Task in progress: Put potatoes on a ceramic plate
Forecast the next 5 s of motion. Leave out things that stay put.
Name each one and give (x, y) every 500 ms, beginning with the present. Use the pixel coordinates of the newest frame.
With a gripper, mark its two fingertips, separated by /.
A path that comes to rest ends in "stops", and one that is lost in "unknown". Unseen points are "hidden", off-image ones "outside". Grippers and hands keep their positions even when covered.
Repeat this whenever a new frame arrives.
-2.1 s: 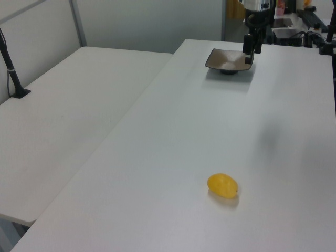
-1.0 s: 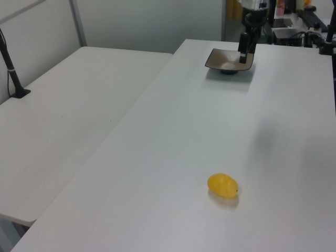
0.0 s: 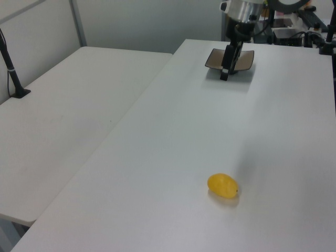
yellow potato: (223, 186) (223, 186) (223, 186) (223, 186) (222, 186) (220, 183) (214, 165) (209, 125) (215, 97) (222, 76) (226, 65)
gripper: (230, 74)/(223, 82) (226, 109)/(223, 119) (225, 139)/(222, 152) (227, 163)/(224, 179) (224, 177)/(221, 194) (221, 179)/(219, 192) (215, 159)/(213, 172) (210, 120)/(208, 132) (216, 94)/(212, 104) (224, 71)/(220, 80) (229, 61)/(223, 70)

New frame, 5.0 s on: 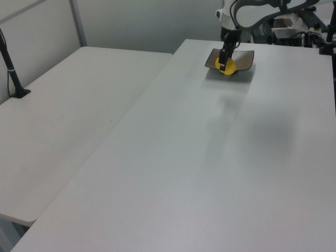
yellow potato: (226, 66) (229, 55) (234, 52) (234, 53) (226, 53) (229, 59) (227, 62) stops
gripper: (228, 62)/(223, 70) (232, 51)/(226, 59) (238, 44)/(231, 52) (241, 48)/(231, 58) (240, 49)/(230, 58) (242, 59)/(233, 68) (247, 69)/(241, 78) (244, 79)/(239, 89) (257, 75)/(252, 87) (264, 59)/(256, 69) (260, 53)/(252, 63)

